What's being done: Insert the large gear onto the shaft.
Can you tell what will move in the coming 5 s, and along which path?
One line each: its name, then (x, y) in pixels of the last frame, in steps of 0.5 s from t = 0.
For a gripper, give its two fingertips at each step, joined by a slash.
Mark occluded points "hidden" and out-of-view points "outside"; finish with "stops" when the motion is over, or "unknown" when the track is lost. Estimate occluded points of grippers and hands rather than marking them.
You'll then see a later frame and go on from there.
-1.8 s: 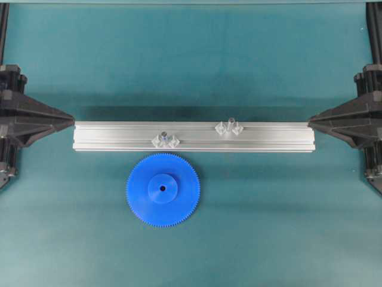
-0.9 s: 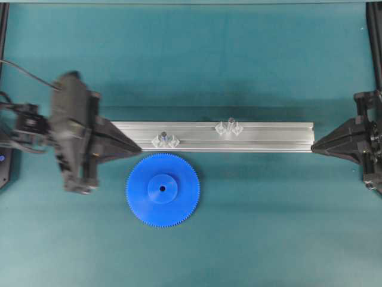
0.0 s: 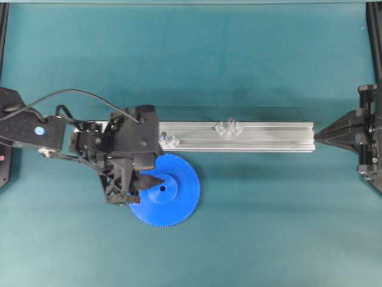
large blue gear: (163, 190) (163, 190) (163, 190) (163, 190) (163, 190) (163, 190) (164, 189) (174, 180) (191, 167) (206, 153) (219, 141)
left gripper: (164, 154)/(164, 181) (166, 168)/(165, 203) (164, 172)/(163, 204) (164, 173)/(163, 204) (164, 174)/(162, 203) (164, 175)/(163, 202) (165, 174)/(164, 201) (176, 166)/(174, 193) (194, 152)/(189, 180) (211, 138)/(204, 166) (225, 126)/(216, 153)

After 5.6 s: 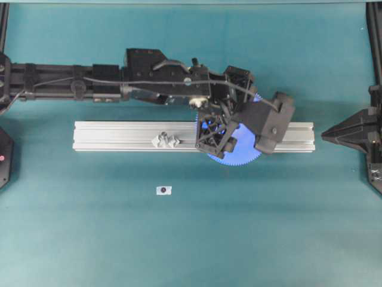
large blue gear: (235, 126) (233, 122) (233, 120) (232, 119) (233, 119) (233, 119) (232, 117) (232, 118) (232, 119) (232, 121) (231, 123)
left gripper: (242, 112)/(230, 138) (241, 108)/(230, 135) (240, 106)/(229, 133) (238, 106)/(229, 132) (238, 105)/(229, 132) (237, 105)/(229, 132) (236, 102)/(230, 130) (235, 102)/(230, 130) (235, 104)/(231, 131) (234, 105)/(231, 133) (234, 107)/(230, 134)

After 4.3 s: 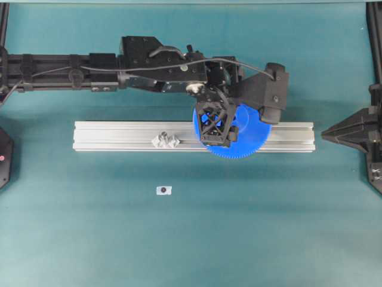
left gripper: (235, 105)/(231, 132) (234, 106)/(231, 133) (233, 107)/(230, 134) (233, 108)/(230, 136) (224, 105)/(221, 137) (202, 99)/(204, 134) (171, 99)/(177, 134) (147, 106)/(150, 141) (126, 109)/(128, 144) (125, 123)/(125, 158) (128, 126)/(127, 161)
right gripper: (321, 133)/(321, 137) (321, 134)/(321, 137) (321, 134)/(321, 138) (321, 135)/(321, 138) (322, 134)/(322, 138) (322, 134)/(322, 138) (326, 132)/(326, 136) (332, 128)/(332, 132) (338, 123)/(338, 127) stops

